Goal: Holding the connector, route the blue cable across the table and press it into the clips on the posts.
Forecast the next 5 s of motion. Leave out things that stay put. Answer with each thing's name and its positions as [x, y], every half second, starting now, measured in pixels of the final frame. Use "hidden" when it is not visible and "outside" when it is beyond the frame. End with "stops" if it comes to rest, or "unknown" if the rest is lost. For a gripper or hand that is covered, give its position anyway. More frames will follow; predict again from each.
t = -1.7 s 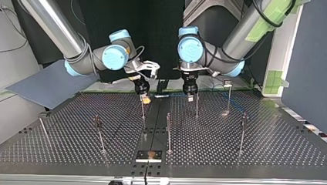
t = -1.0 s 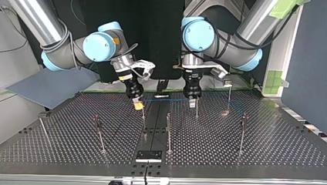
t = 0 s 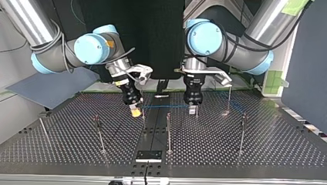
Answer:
blue cable with connector: [193, 105] [189, 111] [188, 117] [188, 116] [187, 113] [188, 119] [189, 125] [190, 130] [189, 129] [188, 126] [188, 123]
robot's left gripper: [191, 112] [188, 119] [190, 125] [190, 128] [191, 116] [191, 124] [192, 132] [195, 141] [194, 137] [194, 131] [194, 125]
robot's right gripper: [138, 110] [132, 113] [130, 115] [128, 117] [126, 119] stops

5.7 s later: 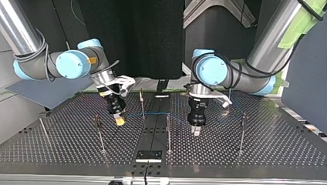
robot's right gripper: [123, 118] [119, 121] [116, 122] [116, 122] [117, 122] [120, 120] stops

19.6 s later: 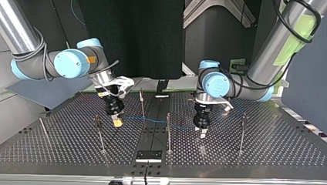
robot's left gripper: [200, 133] [200, 133] [200, 133] [200, 133] [200, 133] [200, 133] [200, 133] [195, 128] [195, 128] [195, 128] [188, 122]
robot's right gripper: [120, 120] [120, 120] [120, 120] [120, 120] [120, 120] [120, 120] [120, 119] [121, 118] [129, 111] [137, 102] [136, 106]

